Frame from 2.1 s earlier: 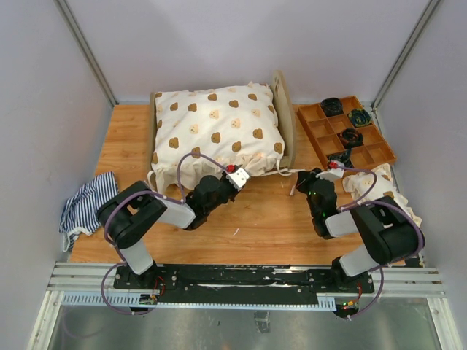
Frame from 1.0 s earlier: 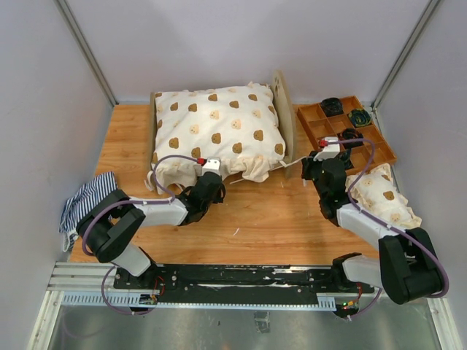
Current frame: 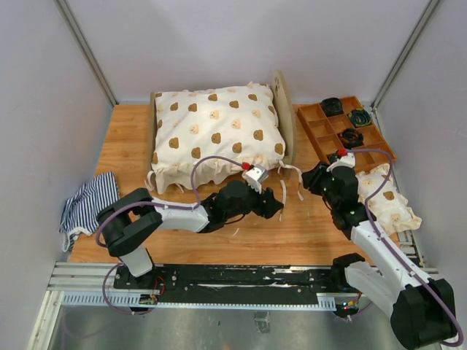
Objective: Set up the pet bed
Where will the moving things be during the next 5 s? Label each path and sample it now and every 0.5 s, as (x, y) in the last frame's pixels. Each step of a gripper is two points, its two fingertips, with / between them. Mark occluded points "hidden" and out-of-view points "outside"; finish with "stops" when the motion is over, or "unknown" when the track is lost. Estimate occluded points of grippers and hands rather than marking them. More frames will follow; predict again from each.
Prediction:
small bear-print pillow: (381, 198) (381, 198) (381, 198) (381, 198) (381, 198) (381, 198) (381, 198) (381, 198) (381, 198) (381, 198) (367, 189)
robot's left gripper: (272, 197)/(284, 205) (217, 154)/(237, 158) (193, 167)/(207, 167) (183, 174)/(195, 172) (176, 175)/(184, 173) (169, 164)/(192, 161) (170, 178)/(193, 183) (170, 179)/(194, 185) (172, 177)/(191, 185) (171, 177)/(192, 187) (171, 177)/(194, 189)
robot's right gripper: (304, 174)/(311, 176) (266, 182)/(276, 181) (260, 172)/(265, 174) (283, 173)/(283, 173) (295, 180)/(297, 180) (297, 165)/(312, 166) (366, 176)/(383, 188) (376, 209)/(385, 219) (389, 191)/(390, 192) (386, 197)/(398, 209) (384, 208)/(385, 209)

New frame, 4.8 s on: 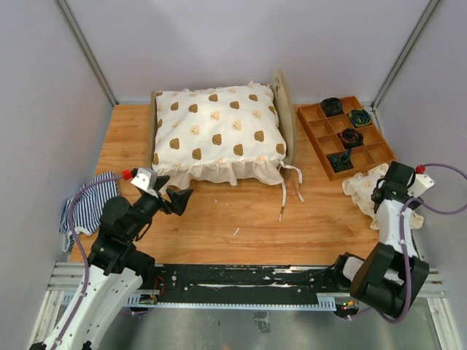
small bear-print pillow: (381, 198) (349, 177) (317, 156) (275, 167) (233, 179) (226, 183) (236, 184) (230, 172) (220, 162) (238, 136) (258, 108)
robot's left gripper: (171, 177)/(193, 188) (174, 178)/(195, 191) (193, 172)/(206, 191) (214, 168)/(220, 191) (214, 185)/(216, 190) (216, 187)/(216, 187) (222, 187)/(222, 187) (215, 179)/(215, 179) (211, 173)/(211, 177) (182, 169)/(201, 180) (177, 179)/(198, 193)
robot's right gripper: (385, 201)/(397, 214) (382, 201)/(383, 201) (333, 163)/(334, 163) (238, 188)/(238, 188) (228, 179)/(228, 179) (228, 185)/(236, 179) (268, 190)/(278, 184) (236, 183)/(243, 176) (226, 171)/(226, 171) (251, 117)/(251, 117) (257, 103)/(257, 103)

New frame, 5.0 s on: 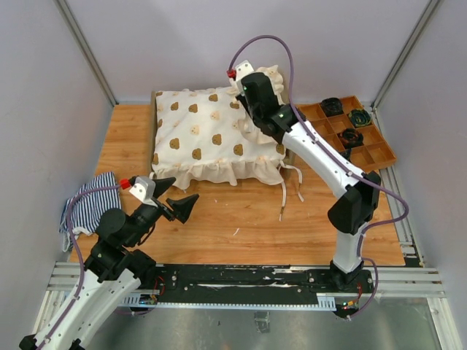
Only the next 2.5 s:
robot's left gripper: (177, 179)/(198, 194) (177, 181)/(199, 196) (178, 182)/(200, 196) (178, 181)/(199, 195) (169, 179)/(193, 184) (162, 174)/(184, 178)
robot's right gripper: (258, 102)/(258, 102) (258, 103)/(261, 101) (255, 101)/(270, 94) (244, 120)/(259, 113) (255, 155)/(271, 146) (288, 188)/(306, 182)

